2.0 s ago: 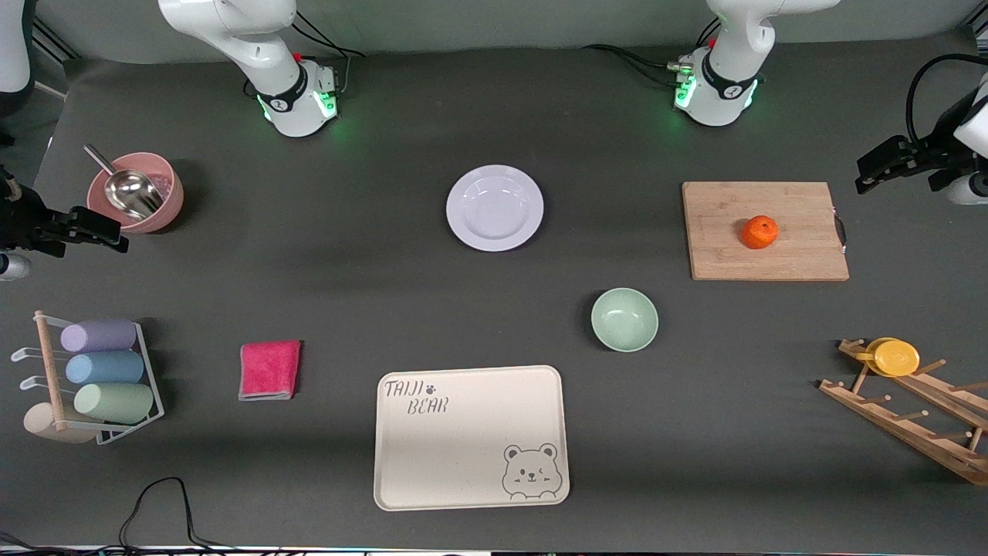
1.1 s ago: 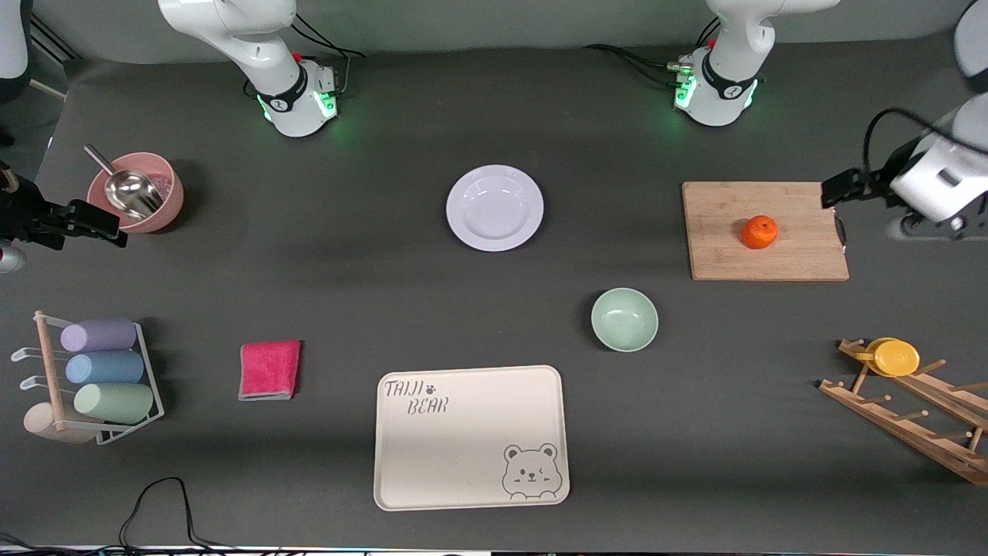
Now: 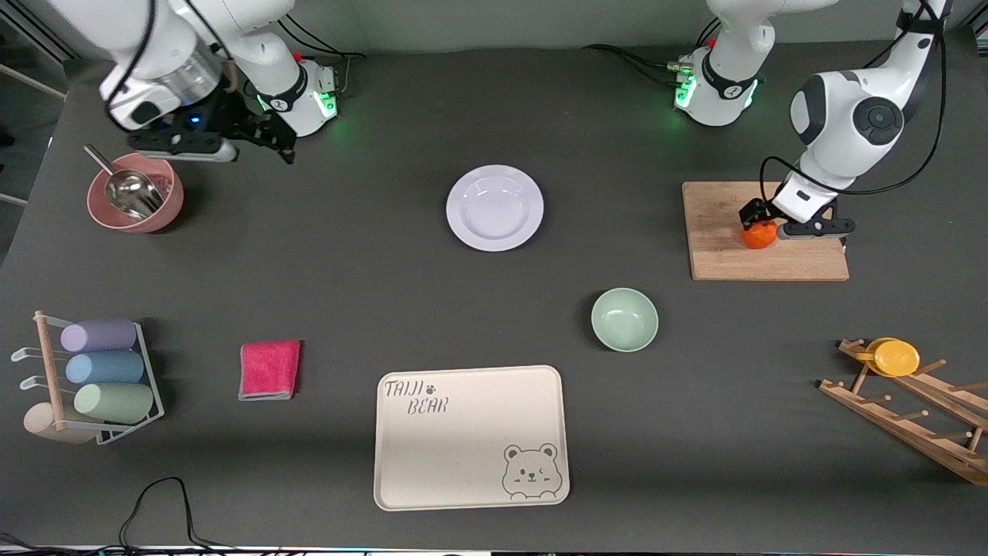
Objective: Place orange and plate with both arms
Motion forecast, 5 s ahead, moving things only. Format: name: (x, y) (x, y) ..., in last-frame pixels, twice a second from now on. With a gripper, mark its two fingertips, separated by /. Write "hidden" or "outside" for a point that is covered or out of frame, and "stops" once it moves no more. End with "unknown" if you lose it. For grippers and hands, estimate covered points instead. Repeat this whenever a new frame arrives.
orange: (760, 232) (760, 232) (760, 232) (760, 231) (760, 208) (731, 174) (585, 154) (524, 183) (506, 195) (494, 204) (494, 207)
robot's left gripper: (747, 227)/(789, 225) (745, 231)/(785, 228) (744, 232)/(777, 229) (746, 230)/(773, 228) (743, 204)/(774, 204) (711, 168)/(745, 170) (563, 150)/(596, 144) (509, 184)/(537, 175) (492, 196)/(517, 187) (480, 207)/(504, 197) (479, 210)/(505, 199)
robot's right gripper: (237, 158)/(288, 161) (276, 146)/(325, 146) (330, 160)/(368, 145) (373, 185)/(393, 164) (393, 211)/(406, 193) (402, 216)/(414, 201) (409, 214)/(418, 201) (415, 212)/(420, 206) stops

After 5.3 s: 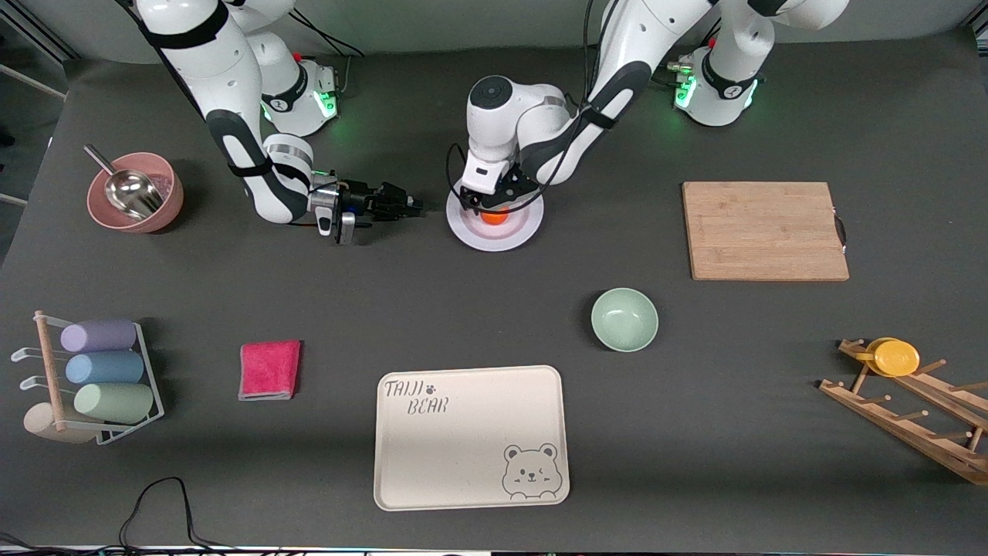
orange: (494, 208) (494, 208) (494, 208) (494, 208) (494, 208) (497, 211) (492, 216) (482, 222) (481, 288) (484, 372) (480, 432)
pale lavender plate: (494, 208) (494, 208) (494, 208) (494, 208) (494, 208) (498, 210) (494, 215) (485, 221) (484, 287) (486, 372) (482, 432)
robot's left gripper: (476, 211)/(510, 197) (493, 225)/(530, 209) (540, 236)/(584, 218) (631, 241)/(687, 226) (783, 244)/(846, 237) (852, 216)/(917, 212) (852, 212)/(917, 207) (832, 205)/(899, 204) (840, 212)/(907, 210) (837, 212)/(903, 210) (841, 223)/(909, 221)
robot's right gripper: (420, 212)/(423, 205) (421, 214)/(424, 207) (430, 216)/(433, 209) (448, 216)/(450, 209) (456, 217)/(459, 210) (462, 213)/(462, 213) (457, 224)/(457, 224) (440, 225)/(440, 224) (439, 269)/(439, 268) (440, 374)/(440, 373) (435, 432)/(435, 431)

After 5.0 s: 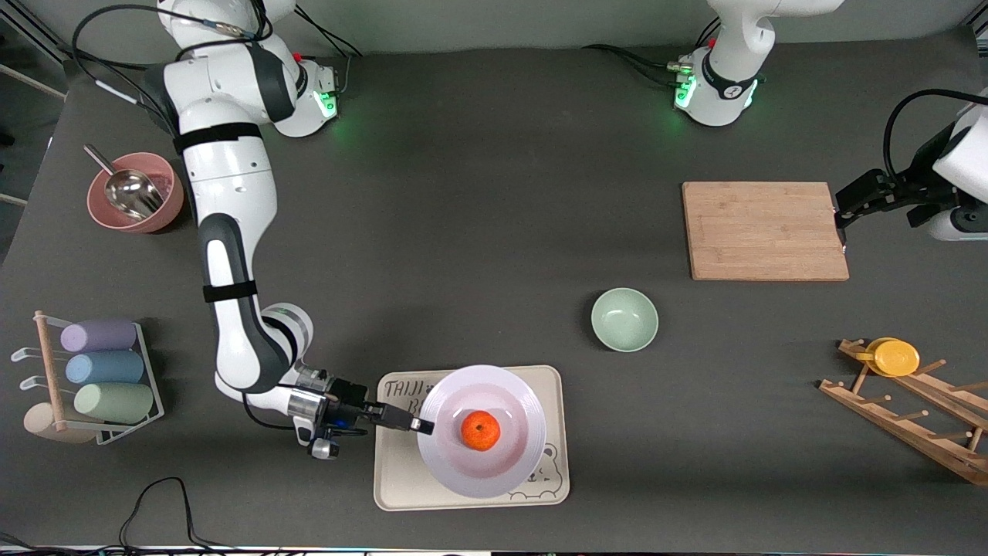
robot's left gripper: (841, 222)/(909, 221) (830, 224)/(897, 223) (830, 227)/(897, 226) (826, 228)/(893, 228) (825, 228)/(892, 228) (821, 228)/(889, 229) (820, 227)/(887, 229) (820, 227)/(887, 229) (823, 228)/(890, 229) (823, 227)/(892, 228) (837, 228)/(906, 227)
robot's right gripper: (434, 429)/(434, 429) (440, 433)/(440, 433) (441, 431)/(441, 430) (438, 430)/(442, 430) (429, 424)/(436, 424) (411, 427)/(420, 428) (326, 413)/(349, 406) (170, 362)/(213, 349) (81, 273)/(136, 264) (63, 253)/(121, 245) (67, 246)/(127, 241)

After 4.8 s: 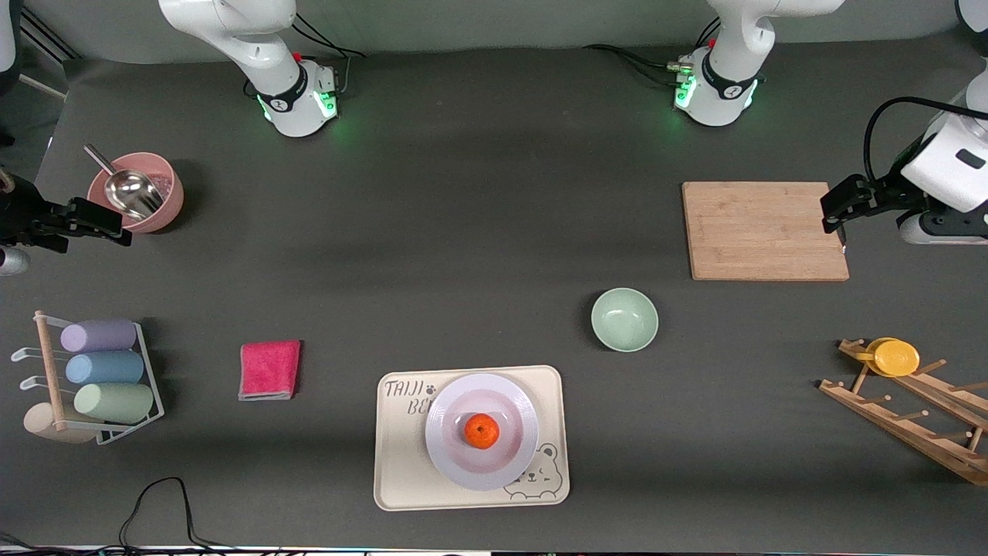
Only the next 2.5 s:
robot's left gripper: (829, 227)/(898, 227) (842, 229)/(911, 227) (853, 230)/(920, 227) stops

